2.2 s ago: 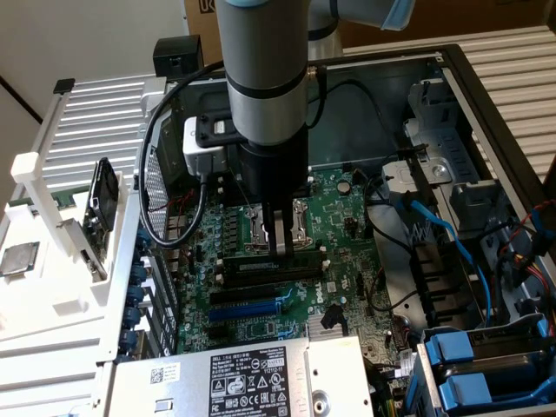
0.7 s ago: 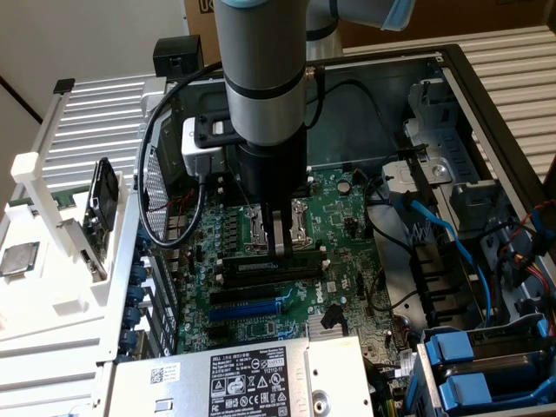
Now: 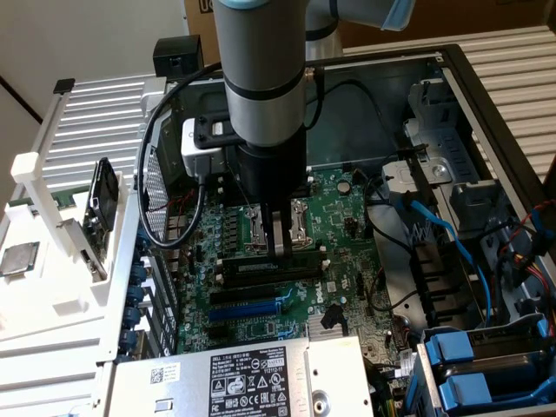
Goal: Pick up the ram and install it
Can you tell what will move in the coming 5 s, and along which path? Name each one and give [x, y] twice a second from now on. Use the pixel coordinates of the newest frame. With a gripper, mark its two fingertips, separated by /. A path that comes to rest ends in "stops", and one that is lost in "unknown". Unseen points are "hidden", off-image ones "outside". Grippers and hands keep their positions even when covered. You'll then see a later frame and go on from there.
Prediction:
black robot gripper: [280, 265]/[279, 260] [280, 265]/[279, 260] [279, 264]/[279, 258] [279, 262]/[278, 256] [278, 259]/[277, 254] [278, 257]/[277, 252] [277, 256]/[276, 251] [279, 254]/[278, 249] stops

